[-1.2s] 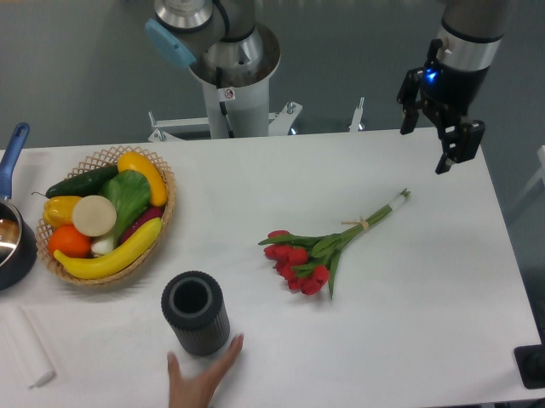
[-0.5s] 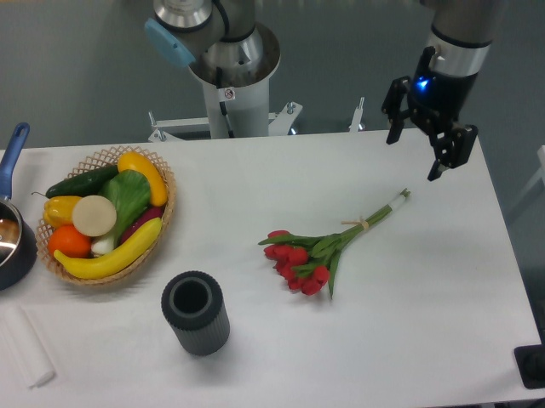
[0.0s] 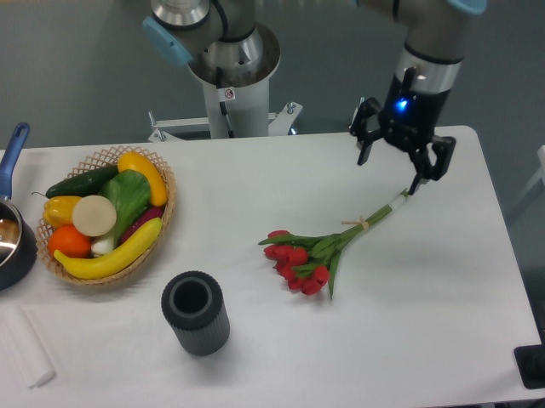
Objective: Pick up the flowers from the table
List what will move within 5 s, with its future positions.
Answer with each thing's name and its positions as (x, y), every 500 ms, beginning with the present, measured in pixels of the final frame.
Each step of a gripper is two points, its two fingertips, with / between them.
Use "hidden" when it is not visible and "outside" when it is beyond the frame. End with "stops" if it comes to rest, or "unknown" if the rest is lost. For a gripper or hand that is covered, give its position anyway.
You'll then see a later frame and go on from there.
bouquet of red tulips: (325, 247) (325, 247) (325, 247) (325, 247) (325, 247) (325, 247) (325, 247) (326, 248) (333, 250) (341, 246) (346, 228)
gripper: (411, 191)/(363, 165) (377, 208)/(334, 182) (360, 241)/(321, 213) (361, 264)/(325, 236) (355, 263)/(322, 234) (349, 256)/(320, 226) (346, 263)/(315, 235) (338, 262)/(317, 243) (335, 259)/(325, 250) (355, 258)/(343, 250) (353, 249)/(337, 241)

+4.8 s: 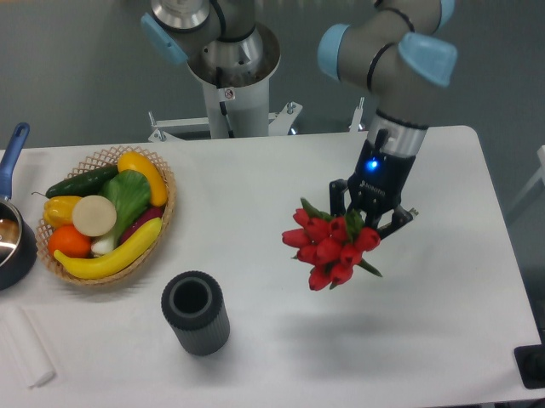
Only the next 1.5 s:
bouquet of red tulips: (343, 240) (351, 212) (358, 185) (362, 170)
gripper: (359, 256)/(344, 248) (348, 236)/(330, 227) (354, 214)/(335, 204) (347, 211)/(329, 200)

